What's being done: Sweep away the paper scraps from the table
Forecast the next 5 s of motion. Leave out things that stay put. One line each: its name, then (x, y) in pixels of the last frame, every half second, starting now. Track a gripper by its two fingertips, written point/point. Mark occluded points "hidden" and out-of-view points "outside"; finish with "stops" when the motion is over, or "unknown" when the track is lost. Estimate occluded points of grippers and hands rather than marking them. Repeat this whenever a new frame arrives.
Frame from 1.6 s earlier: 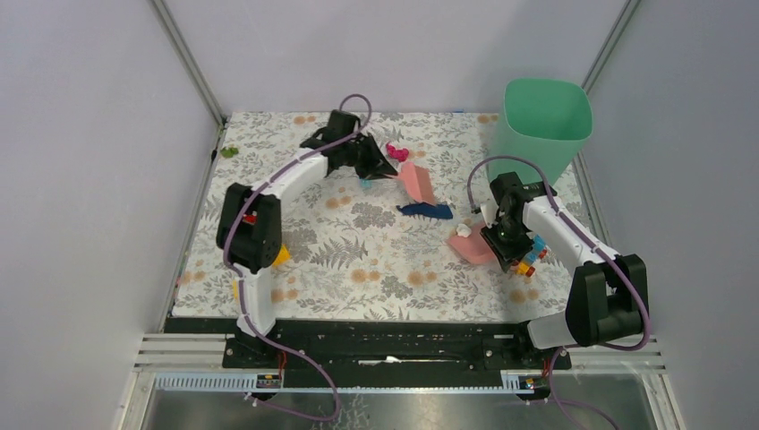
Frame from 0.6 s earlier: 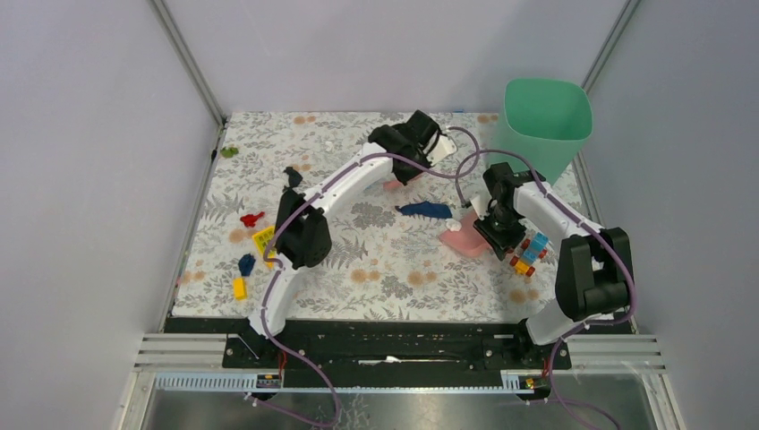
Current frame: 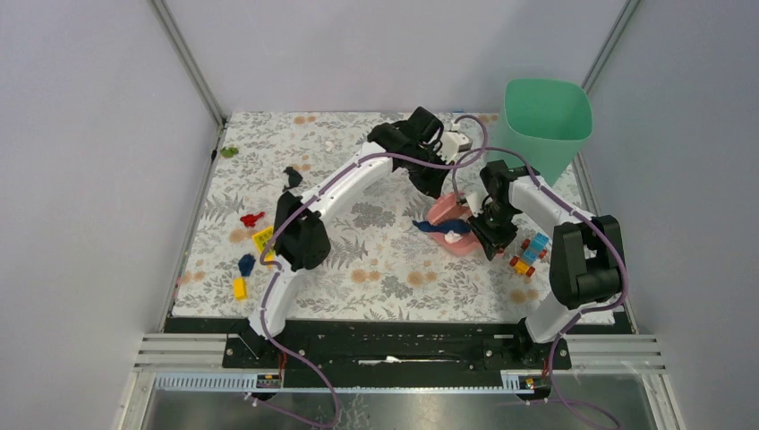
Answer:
pink hand brush: (444, 205) (410, 193) (389, 191) (399, 207) (396, 199) (365, 159) (348, 165) (380, 182) (410, 211) (411, 204) (397, 169)
pink dustpan: (459, 234) (462, 239) (465, 244) (458, 241) (448, 236) (450, 236) (450, 233) (441, 230) (426, 232) (425, 236) (422, 227)
long dark blue paper scrap: (441, 226) (440, 225) (439, 225) (436, 222) (429, 218) (419, 221) (418, 221) (415, 221) (410, 231) (410, 236) (416, 236)
white paper scrap: (452, 236) (456, 241) (459, 244) (452, 240) (438, 235) (439, 233) (439, 228) (433, 223) hidden hidden hidden
light blue paper scrap: hidden hidden (368, 181) (368, 181) (368, 181) (368, 181) (370, 182) (385, 194) (418, 233) (427, 240) (435, 238)
robot's left gripper: (438, 195)/(439, 196) (409, 163)/(410, 163) (377, 184)/(378, 185) (412, 207)/(413, 208) (378, 185)/(379, 185) (353, 144)/(355, 145) (351, 155)/(352, 156) (375, 173)/(376, 174) (400, 195)/(401, 196) (395, 187)/(396, 187) (377, 156)/(378, 157)
robot's right gripper: (489, 258)/(496, 254) (486, 265)/(492, 261) (502, 264)/(508, 258) (491, 261)/(497, 255) (481, 262)/(487, 256) (481, 261)/(487, 255) (483, 255)/(490, 249) (477, 248)/(483, 242) (455, 249)/(460, 243) (454, 262)/(459, 256) (456, 258)/(461, 251)

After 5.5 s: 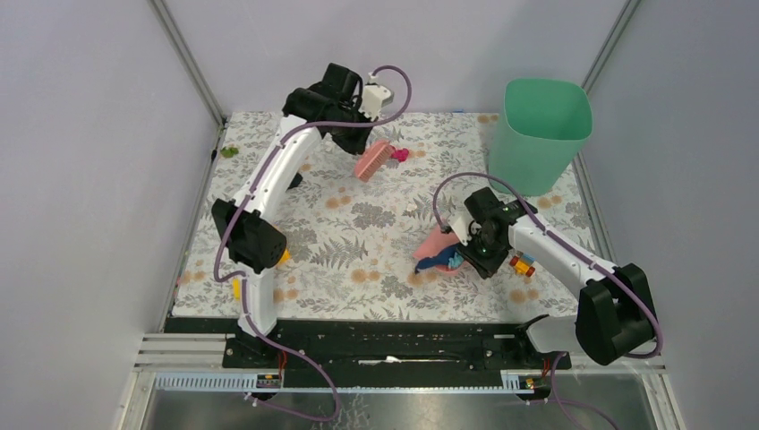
pink hand brush: (372, 159) (377, 183) (400, 200) (404, 194) (375, 160) (352, 169) (352, 182) (357, 184) (360, 187) stops
pink dustpan: (442, 251) (443, 253) (438, 248) (431, 238) (426, 216) (428, 176) (444, 142) (484, 101) (540, 94) (562, 89) (572, 82)
long dark blue paper scrap: (436, 259) (438, 260) (431, 252) (425, 241) (423, 223) (428, 192) (440, 157) (473, 114) (526, 103) (546, 104) (529, 122)
light blue paper scrap: (455, 260) (455, 262) (449, 256) (443, 247) (440, 231) (446, 196) (458, 163) (490, 122) (543, 112) (567, 106) hidden
robot's left gripper: (362, 151)/(364, 152) (374, 175)/(375, 176) (406, 192)/(407, 193) (394, 182)/(395, 183) (359, 149)/(360, 150) (341, 155)/(342, 156) (341, 168)/(343, 168) (344, 170)/(345, 171) (347, 172)/(348, 173) stops
robot's right gripper: (483, 276)/(488, 269) (486, 279)/(491, 272) (471, 263)/(476, 256) (470, 275)/(476, 269) (463, 252)/(469, 245) (468, 222)/(474, 215) (476, 191)/(483, 185) (503, 152)/(513, 147) (560, 141)/(571, 138) (609, 118)/(619, 109) (627, 102)/(631, 90)

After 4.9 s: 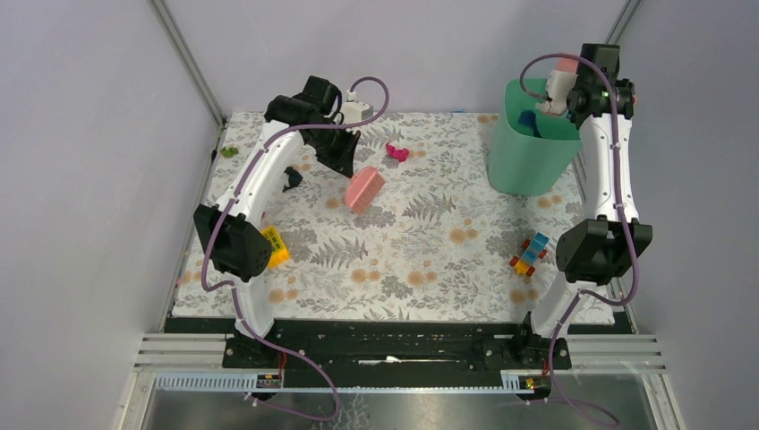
pink hand brush: (364, 190) (365, 190) (361, 187) (323, 173) (240, 185) (215, 217) (228, 239) (226, 236) (235, 190) (244, 149) hidden
pink dustpan: (572, 83) (574, 76) (561, 65) (472, 118) (417, 182) (408, 222) (407, 232) (405, 231) (401, 232) stops
red paper scrap: hidden hidden hidden (251, 219) (251, 219) (251, 219) (251, 219) (251, 219) (265, 187) (275, 168) (276, 166)
small dark blue paper scrap: hidden hidden hidden hidden (245, 264) (245, 264) (245, 264) (244, 261) (244, 214) (250, 198) (250, 197)
robot's left gripper: (350, 174)/(352, 175) (351, 175)/(352, 176) (352, 176)/(354, 176) (323, 160)/(324, 161) (241, 170)/(243, 171) (200, 206)/(201, 205) (214, 230)/(216, 229) (211, 223)/(212, 222) (224, 180)/(226, 179) (237, 142)/(239, 142) (216, 127)/(218, 128)
robot's right gripper: (625, 105)/(630, 93) (630, 100)/(633, 89) (647, 53)/(656, 40) (505, 147)/(509, 137) (462, 196)/(464, 187) (454, 239)/(454, 231) (453, 241)/(453, 233) (451, 243)/(452, 234) (444, 243)/(445, 236) (435, 244)/(438, 237) (434, 243)/(437, 237)

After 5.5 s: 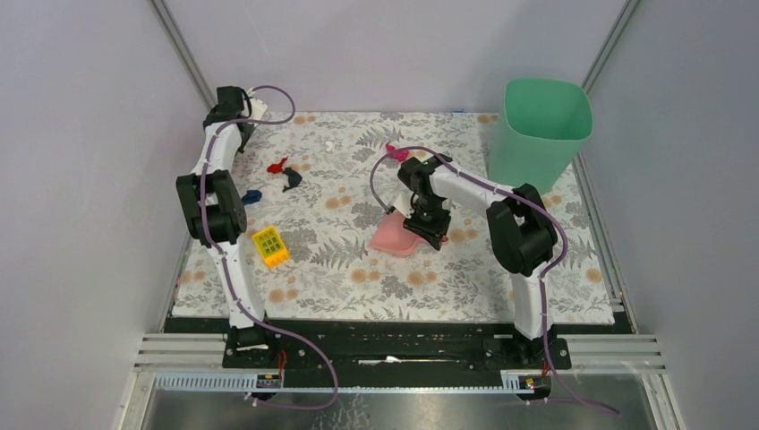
pink hand brush: hidden (276, 169) (303, 178) (296, 156) (306, 157) (347, 187) (331, 178) hidden (243, 190) (291, 191) (339, 203)
pink dustpan: (400, 234) (397, 226) (395, 223) (393, 222) (387, 218) (382, 215) (386, 225) (387, 226) (386, 227) (383, 231) (377, 233)
red paper scrap: (276, 166) (294, 162) hidden (314, 177) (320, 180) (364, 204) (382, 219) (383, 220) (382, 221) (377, 225) (380, 231)
small dark blue paper scrap: (250, 197) (250, 197) (250, 197) (250, 197) (250, 197) (250, 197) (250, 197) (250, 197) (250, 197) (300, 204) (356, 219)
black paper scrap: (292, 178) (299, 178) (328, 183) (337, 185) (340, 186) (380, 207) hidden hidden hidden hidden hidden
green paper scrap: hidden (289, 172) (318, 186) (328, 191) (329, 193) (345, 217) (370, 223) (371, 223) (370, 225) (365, 230) (370, 237)
robot's left gripper: (229, 148)/(230, 148) (250, 157)/(251, 158) (297, 172)/(298, 172) (281, 141)/(282, 142) (293, 152)/(294, 153) (332, 173)/(333, 173) (317, 165)/(319, 166) (257, 167)/(259, 168) (239, 173)/(241, 174) (278, 176)/(280, 177) (335, 197)/(336, 197)
robot's right gripper: (438, 249)/(441, 242) (437, 240)/(441, 233) (433, 240)/(437, 233) (433, 240)/(437, 233) (424, 235)/(428, 228) (418, 231)/(421, 225) (425, 241)/(428, 234) (425, 242)/(429, 235) (424, 243)/(428, 236) (421, 245)/(425, 238) (416, 248)/(419, 241)

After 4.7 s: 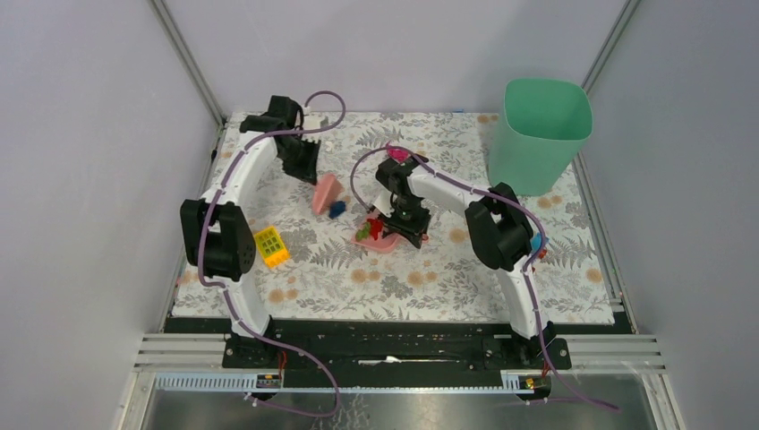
pink hand brush: (325, 192) (349, 211) (340, 191) (328, 171) (324, 181) (323, 192) (324, 195) (326, 196) (329, 198) stops
pink dustpan: (381, 233) (374, 233) (374, 229) (376, 224) (386, 209) (403, 178) (428, 144) (477, 112) (521, 89) (564, 78) (567, 89)
red paper scrap: (375, 227) (384, 235) (384, 230) (385, 225) (397, 211) (414, 182) (439, 150) (486, 119) (525, 100) (557, 93) (557, 113)
small dark blue paper scrap: (337, 209) (371, 227) (372, 223) (371, 217) (381, 203) (398, 173) (424, 141) (474, 108) (513, 89) (541, 84) (544, 101)
green paper scrap: (363, 232) (375, 242) (377, 238) (378, 234) (389, 222) (406, 194) (431, 162) (475, 129) (517, 110) (558, 103) (564, 117)
robot's left gripper: (314, 183)/(315, 183) (337, 198)/(338, 198) (325, 190)/(327, 191) (311, 160)/(313, 160) (309, 174)/(311, 174) (309, 182)/(310, 182) (309, 182)/(311, 182) (311, 183)/(313, 183) stops
robot's right gripper: (418, 247)/(422, 240) (415, 248)/(419, 241) (415, 245)/(418, 238) (419, 240)/(422, 232) (432, 233)/(435, 225) (446, 201)/(450, 192) (474, 177)/(480, 169) (516, 149)/(524, 142) (560, 131)/(569, 125) (602, 118)/(611, 109) (617, 117)/(623, 106)

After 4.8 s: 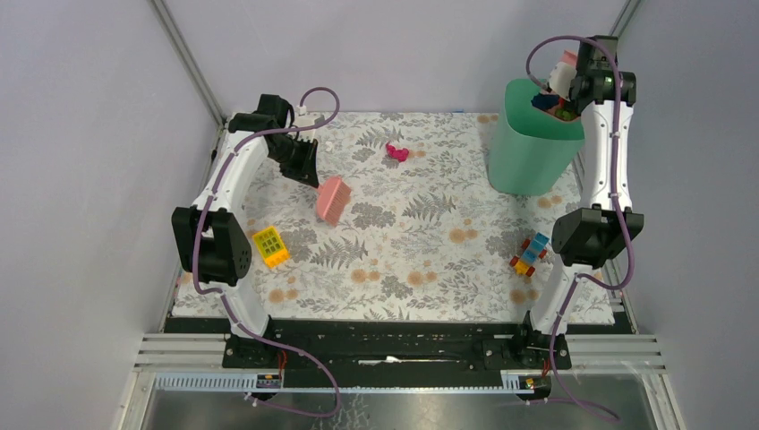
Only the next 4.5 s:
pink dustpan: (567, 86) (566, 97) (566, 100) (578, 65) (515, 91) (418, 185) (433, 251) (447, 282) (448, 259) (439, 229)
robot's right gripper: (613, 118)/(620, 107) (626, 110)/(629, 99) (628, 110)/(631, 98) (629, 108)/(632, 97) (552, 79)/(559, 68) (458, 231)/(462, 224) (472, 282)/(476, 277) (491, 320)/(495, 314) (479, 313)/(496, 292) (445, 220)/(467, 197)

